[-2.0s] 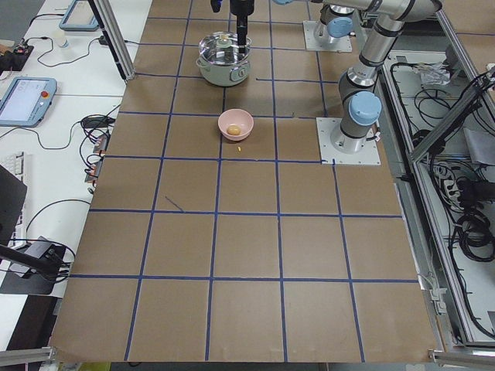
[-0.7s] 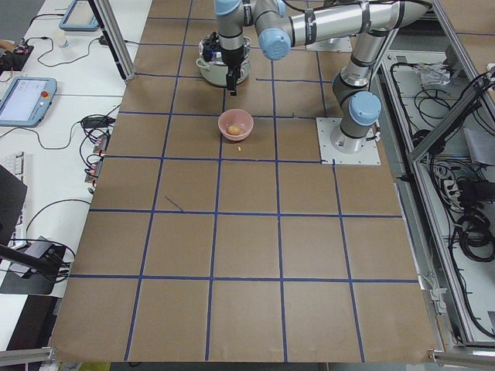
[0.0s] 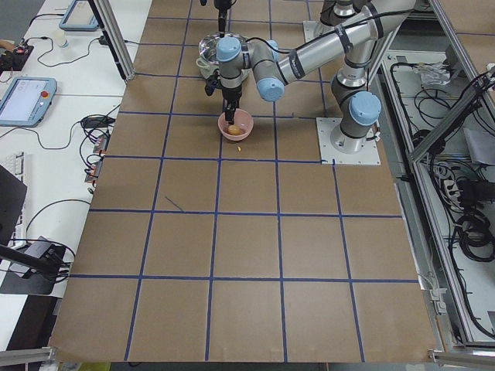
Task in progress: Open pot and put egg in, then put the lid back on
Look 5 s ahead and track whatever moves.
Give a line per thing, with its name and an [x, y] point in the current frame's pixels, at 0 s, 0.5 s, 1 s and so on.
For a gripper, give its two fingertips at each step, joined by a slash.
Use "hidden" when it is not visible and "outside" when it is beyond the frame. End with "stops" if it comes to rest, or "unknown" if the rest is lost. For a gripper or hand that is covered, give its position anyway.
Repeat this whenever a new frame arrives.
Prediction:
glass pot lid: [224, 47] [224, 47] [224, 42] [224, 38] [224, 17] [225, 8] [227, 1] stops
robot's left gripper: [232, 124]/[237, 108] [234, 129]/[239, 114] [235, 131]/[240, 116] [231, 132]/[236, 117] [229, 133]/[234, 119] [229, 134]/[234, 119] [229, 135]/[234, 120] [229, 134]/[234, 119] [230, 133]/[235, 119] stops
robot's right gripper: [223, 39]/[225, 28] [223, 44]/[224, 34] [224, 48]/[225, 38] [224, 43]/[225, 37] [224, 14]/[224, 8] outside outside outside outside outside outside

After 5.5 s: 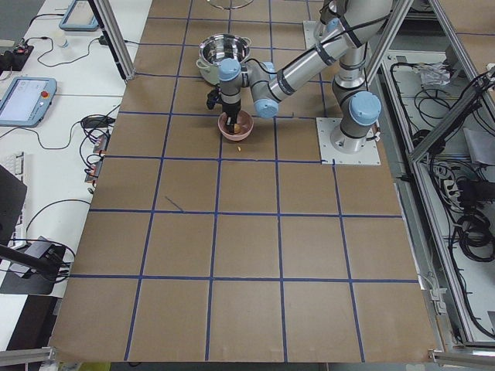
brown egg: [235, 128] [234, 126] [230, 113] [225, 97] [223, 82] [225, 68] [227, 55] [227, 57] [227, 61] hidden hidden
robot's left gripper: [232, 132]/[235, 125] [232, 131]/[234, 123] [227, 122]/[229, 115] [221, 104]/[223, 97] [217, 78]/[219, 71] [222, 58]/[224, 51] [224, 57]/[226, 51] [224, 62]/[226, 56] [224, 65]/[226, 59] [224, 64]/[226, 57] [219, 56]/[223, 46]

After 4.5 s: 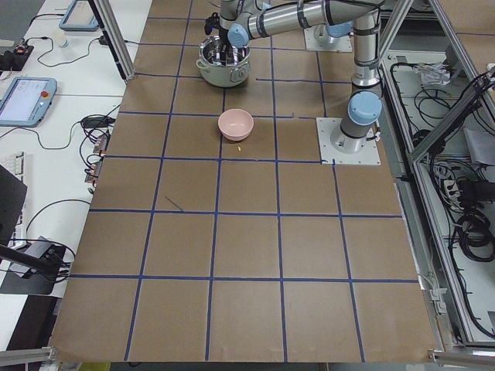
glass pot lid: hidden hidden [232, 5] [231, 16] [230, 24] [229, 30] [227, 37] stops
robot's left gripper: [224, 64]/[226, 57] [219, 56]/[223, 46] [225, 50]/[226, 38] [238, 52]/[239, 39] [242, 58]/[242, 43] [239, 62]/[241, 46] stops
robot's right gripper: outside outside outside [231, 13]/[232, 8] [228, 24]/[229, 18] [227, 31]/[227, 25] stops

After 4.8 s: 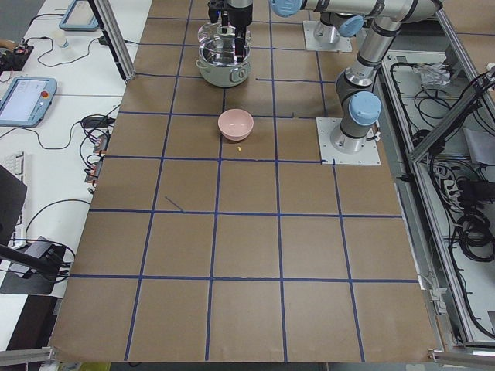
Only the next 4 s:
glass pot lid: [224, 36] [225, 38] [226, 40] [225, 41] [224, 43] [224, 46] stops
robot's right gripper: [225, 34]/[225, 28] [226, 35]/[226, 29] [227, 37]/[227, 31] [227, 39]/[226, 33] [224, 41]/[224, 35] [223, 42]/[223, 35] [220, 37]/[220, 28] [223, 1]/outside outside

